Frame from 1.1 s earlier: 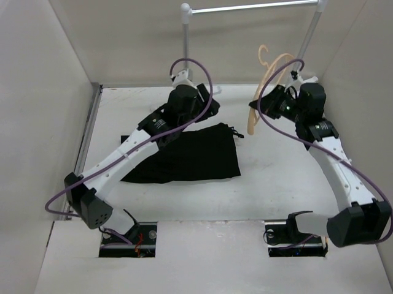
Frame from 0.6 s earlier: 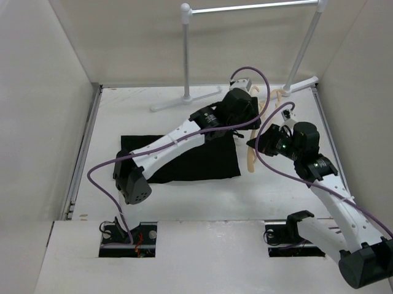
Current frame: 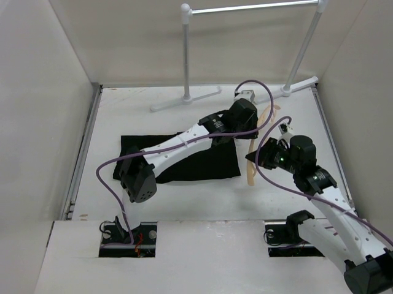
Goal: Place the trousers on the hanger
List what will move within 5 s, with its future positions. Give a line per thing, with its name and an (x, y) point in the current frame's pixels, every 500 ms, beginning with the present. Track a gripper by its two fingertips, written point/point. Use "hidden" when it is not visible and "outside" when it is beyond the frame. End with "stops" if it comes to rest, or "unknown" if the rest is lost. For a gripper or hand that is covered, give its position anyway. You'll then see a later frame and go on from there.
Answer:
black trousers: (182, 156) (182, 156) (182, 156) (182, 156) (182, 156) (182, 156) (198, 151) (201, 150) (202, 150) (207, 144) (222, 133)
beige clothes hanger: (259, 141) (253, 147) (246, 152) (240, 157) (239, 153) (236, 153) (215, 151) (199, 153) (199, 151) (207, 129) (223, 117)
robot's left gripper: (249, 132)/(258, 133) (258, 144)/(261, 144) (245, 153)/(248, 152) (235, 157)/(238, 156) (234, 154)/(236, 153) (229, 156)/(231, 155) (211, 153)/(213, 152) (194, 156)/(197, 155) (194, 151)/(197, 151) (208, 125)/(212, 125) (228, 105)/(232, 105)
robot's right gripper: (246, 155)/(246, 156) (247, 160)/(248, 160) (253, 158)/(256, 159) (246, 152)/(249, 154) (233, 149)/(240, 152) (229, 152)/(230, 152) (244, 135)/(244, 135) (253, 139)/(253, 139) (253, 145)/(255, 146) (247, 135)/(256, 139) (224, 139)/(231, 136)

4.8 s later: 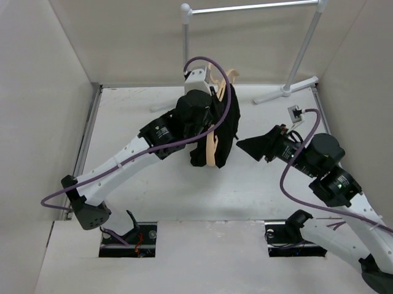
black trousers: (215, 127) (231, 141) (225, 142) (239, 112) (253, 82) (258, 66) (266, 72) stops
beige clothes hanger: (216, 114) (231, 121) (228, 124) (245, 88) (261, 51) (269, 33) (276, 37) (276, 42) (274, 42) stops
robot's left gripper: (219, 105)/(223, 104) (234, 113)/(238, 113) (229, 110)/(236, 110) (193, 93)/(206, 89) (171, 131)/(192, 123) (161, 151)/(181, 142) (160, 152)/(180, 142) (160, 152)/(180, 142) (157, 150)/(177, 140) (166, 144)/(187, 135) (179, 155)/(201, 150)
robot's right gripper: (237, 140)/(243, 139) (212, 138)/(221, 136) (212, 140)/(216, 139) (225, 119)/(228, 119) (242, 55)/(245, 56) (250, 39)/(253, 41) (259, 43)/(261, 45) (257, 48)/(263, 52) (262, 45)/(273, 51) (268, 96)/(281, 105) (272, 144)/(287, 156)

